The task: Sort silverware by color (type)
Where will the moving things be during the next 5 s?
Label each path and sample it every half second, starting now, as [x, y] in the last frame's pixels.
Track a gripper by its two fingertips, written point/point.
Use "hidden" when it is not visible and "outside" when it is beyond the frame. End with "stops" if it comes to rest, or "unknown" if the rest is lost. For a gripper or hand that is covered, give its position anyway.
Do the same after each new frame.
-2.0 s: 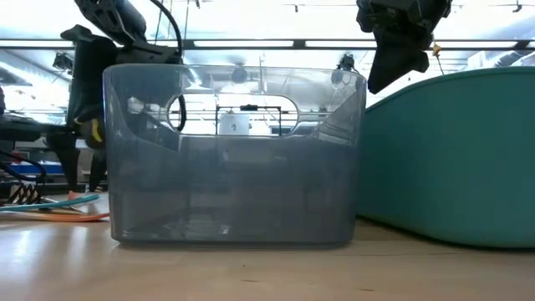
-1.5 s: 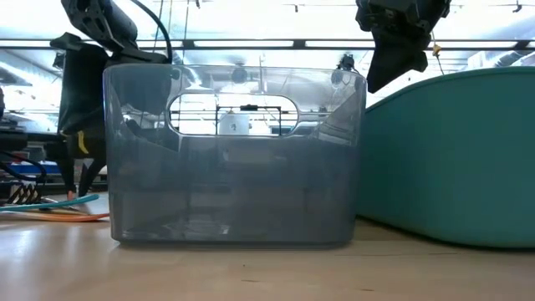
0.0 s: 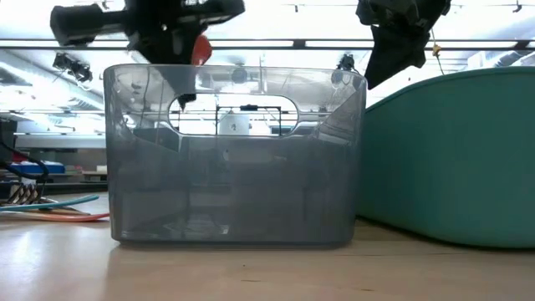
orange-handled fork: [193, 72] [230, 65] [268, 58] [278, 59] [277, 72] [266, 140] [271, 217] stops
robot's left gripper: [190, 100]/[190, 100] [226, 99]/[226, 99] [252, 104]/[252, 104] [242, 111]/[242, 111] [243, 120]/[242, 120] [224, 156]/[222, 156] [222, 144]/[207, 148] [215, 57]/[203, 56] [111, 89]/[91, 89] [34, 131]/[5, 132] outside
robot's right gripper: [363, 86]/[366, 89] [361, 86]/[363, 89] [358, 84]/[361, 87] [354, 81]/[357, 84] [350, 79]/[353, 82] [349, 78]/[352, 81] [349, 78]/[352, 81] [349, 77]/[351, 80] stops

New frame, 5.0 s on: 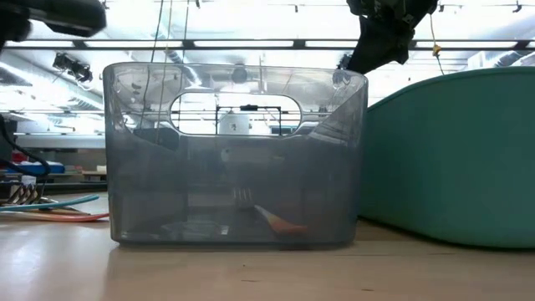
silver fork: [12, 201] [12, 201] [12, 201] [12, 201] [11, 201] [7, 200] [3, 194] [7, 178] [57, 130] [128, 101] [213, 104]
robot's left gripper: outside outside outside outside outside outside outside outside [67, 135]/[65, 135] [141, 108]/[139, 108] [220, 106]/[218, 107]

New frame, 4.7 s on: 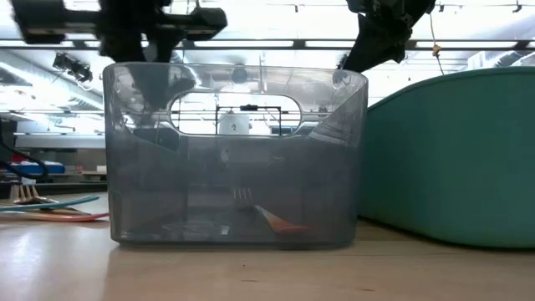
silver fork: [155, 97] [234, 97] [264, 87] hidden hidden hidden hidden hidden hidden hidden hidden
robot's left gripper: [167, 110]/[165, 111] [244, 101]/[243, 102] [295, 70]/[295, 70] [318, 101]/[318, 101] [308, 132]/[307, 132] [306, 152]/[305, 153] [305, 143]/[301, 148] [278, 102]/[272, 106] [218, 112]/[207, 114] [158, 118]/[146, 117] [93, 134]/[74, 133]
robot's right gripper: [344, 73]/[346, 76] [344, 73]/[346, 77] [360, 59]/[364, 62] [364, 51]/[367, 54] stops

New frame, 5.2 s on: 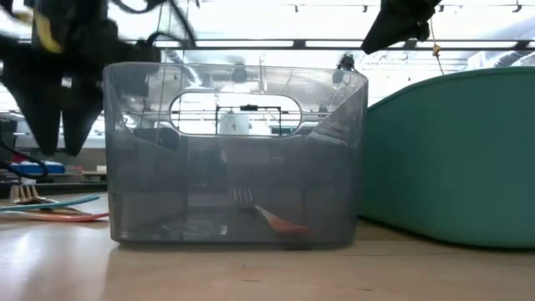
gold fork: [49, 203] [49, 203] [66, 190] [108, 157] [150, 125] [181, 79] [219, 69] [263, 53] [296, 17] [307, 11] [318, 5]
robot's left gripper: [69, 157]/[48, 158] [42, 195]/[17, 199] [30, 209]/[22, 210] [75, 181]/[74, 182] [137, 124]/[136, 125] [168, 87]/[167, 87] [214, 80]/[213, 81] [256, 64]/[255, 65] [288, 21]/[287, 22] [294, 9]/[293, 11] outside
robot's right gripper: [362, 49]/[365, 53] [362, 49]/[365, 53] [362, 49]/[365, 52] [362, 49]/[364, 52] [362, 49]/[364, 52] [362, 49]/[364, 52] [357, 47]/[360, 52] [319, 32]/[321, 41] outside/[304, 15] outside/[298, 7] outside/[297, 2]

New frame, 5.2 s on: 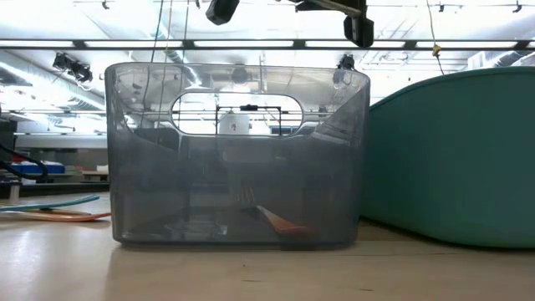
gold fork: [323, 2] [333, 18] [371, 23] [415, 53] hidden [456, 81] [459, 86] hidden hidden hidden hidden
robot's left gripper: outside outside [244, 33]/[235, 38] [208, 68]/[200, 71] [187, 54]/[181, 56] [187, 38]/[180, 38] [185, 33]/[178, 33] [183, 37]/[176, 37] stops
robot's right gripper: [297, 1]/[298, 5] [305, 17]/[306, 21] [348, 28]/[350, 33] [386, 75]/[389, 80] [462, 105]/[465, 109] [434, 104]/[438, 108] [429, 104]/[432, 108] [443, 137]/[445, 140] [461, 148]/[464, 152] [481, 113]/[485, 118] outside

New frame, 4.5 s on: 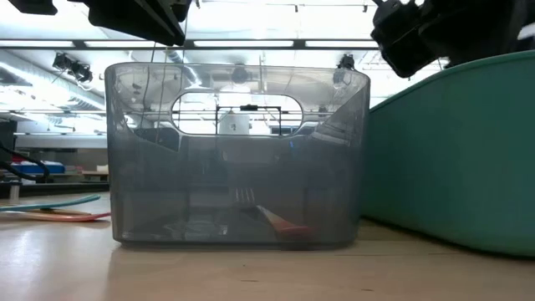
robot's left gripper: [183, 41]/[176, 41] [183, 41]/[176, 41] [181, 44]/[174, 45] [180, 45]/[173, 45] [174, 52]/[167, 52] [147, 68]/[140, 66] [140, 69]/[132, 67] [137, 72]/[130, 70] stops
robot's right gripper: [481, 113]/[485, 118] outside [477, 127]/[482, 132] [453, 104]/[469, 121] [444, 83]/[457, 102] [522, 134]/[530, 138] outside outside [494, 179]/[504, 179] [503, 201]/[513, 201] [480, 205]/[488, 206]

